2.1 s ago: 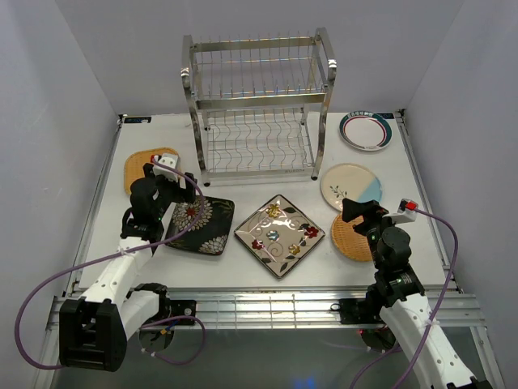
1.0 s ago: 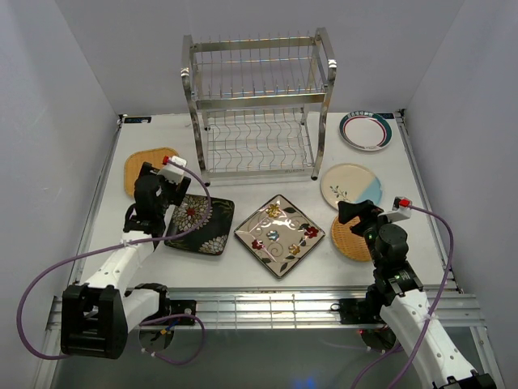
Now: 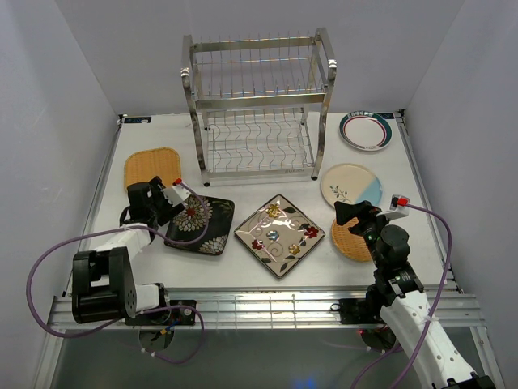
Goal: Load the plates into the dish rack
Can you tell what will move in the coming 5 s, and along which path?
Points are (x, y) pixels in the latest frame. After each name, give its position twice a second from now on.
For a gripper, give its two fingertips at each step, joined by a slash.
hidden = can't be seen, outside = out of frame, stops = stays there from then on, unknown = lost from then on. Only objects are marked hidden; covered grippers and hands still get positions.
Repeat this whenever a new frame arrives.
robot's left gripper: (150, 189)/(166, 207) (150, 183)/(164, 201) (149, 179)/(161, 196) (154, 187)/(155, 189) (153, 184)/(154, 185) (156, 176)/(157, 177) (159, 189)/(160, 190) (157, 188)/(158, 189) (159, 192)/(163, 195) (160, 190)/(174, 202) (137, 175)/(163, 181)

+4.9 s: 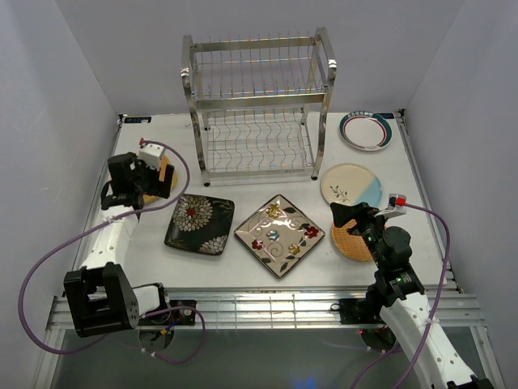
square orange wicker plate: (146, 177) (146, 177) (146, 177) (146, 177) (146, 177) (147, 177) (151, 174) (153, 174) (143, 162) (121, 126) (106, 84)
robot's left gripper: (145, 174)/(170, 182) (115, 201)/(128, 190) (123, 208)/(131, 193) (122, 208)/(127, 192) (123, 204)/(126, 189) (130, 196)/(134, 182) (135, 191)/(136, 189) (139, 192)/(140, 191) (125, 172)/(126, 170) (106, 145)/(107, 144) (78, 95)/(80, 93)

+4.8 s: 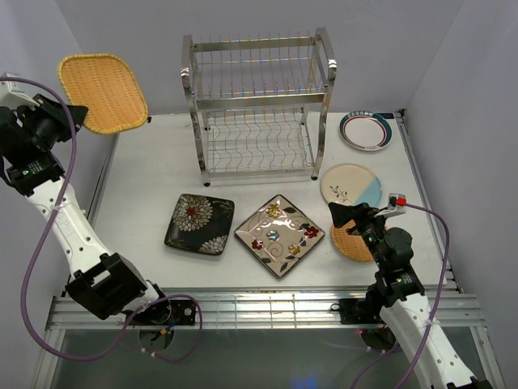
square orange wicker plate: (103, 93) (111, 66) (125, 43) (164, 33) (189, 34) (190, 25) (205, 28) (200, 30) (199, 42) (198, 46) (196, 47)
robot's left gripper: (83, 108)/(85, 107) (68, 73)/(70, 72) (93, 52)/(95, 51) (125, 25)/(128, 24) (166, 29)/(169, 28) (169, 19)/(172, 19) (194, 21)/(198, 21) (187, 19)/(190, 18) (194, 37)/(197, 37) (191, 39)/(195, 39) (178, 34)/(187, 34)

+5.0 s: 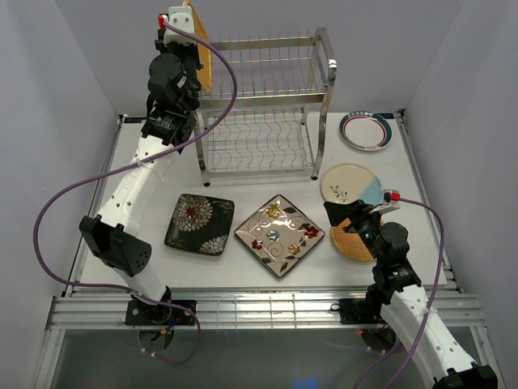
robot's left gripper: (176, 33)/(186, 32) (164, 31)/(195, 29) (139, 65)/(180, 66) (164, 128)/(198, 141) (175, 174)/(203, 189) (169, 193)/(193, 203) (168, 202)/(189, 210) (170, 208)/(185, 212) (173, 210)/(180, 211) (176, 209)/(176, 209) (172, 209)/(172, 209)
robot's right gripper: (326, 202)/(342, 205) (326, 202)/(342, 205) (326, 202)/(343, 204) (326, 202)/(342, 205) (325, 203)/(341, 205) (322, 205)/(339, 205) (320, 206)/(336, 206) (315, 210)/(331, 208) stops

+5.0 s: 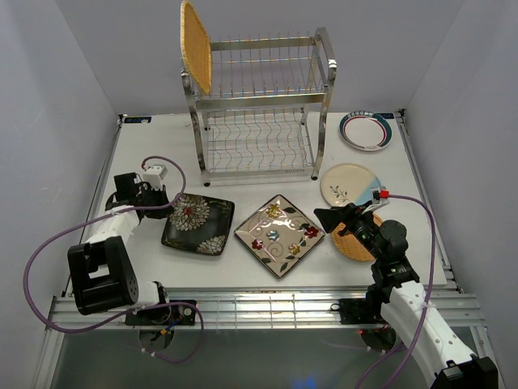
black square floral plate: (196, 224) (192, 223) (188, 221) (191, 221) (195, 222) (196, 222) (196, 221) (195, 221) (189, 218) stops
robot's left gripper: (172, 209)/(172, 209) (165, 209)/(165, 209) (162, 208)/(162, 208) (151, 207)/(166, 207) (155, 207)/(171, 208) (162, 208)/(176, 209) (174, 210)/(174, 210) (174, 209)/(174, 209) (164, 206)/(164, 206) stops
robot's right gripper: (315, 209)/(331, 207) (315, 209)/(331, 207) (315, 209)/(331, 207) (315, 209)/(331, 207) (315, 209)/(331, 207) (315, 209)/(331, 207) (315, 209)/(331, 207) (313, 210)/(327, 208) (283, 223)/(297, 218) (233, 214)/(236, 213) (216, 212)/(216, 212)

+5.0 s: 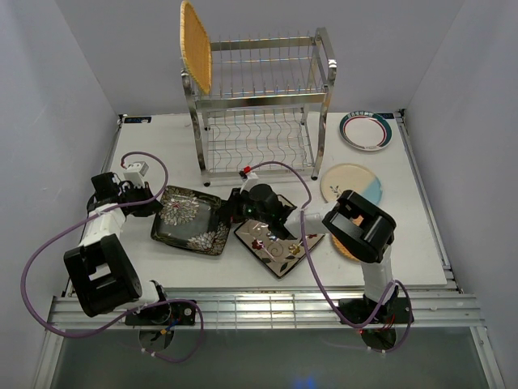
robot's left gripper: (161, 205)/(161, 205) (160, 206)/(160, 206) (160, 206)/(160, 206) (153, 205)/(164, 205) (151, 205)/(166, 206) (159, 210)/(170, 210) (165, 209)/(169, 209) (164, 207)/(167, 207) (159, 195)/(161, 196) (161, 192)/(162, 192) (153, 196)/(164, 196)

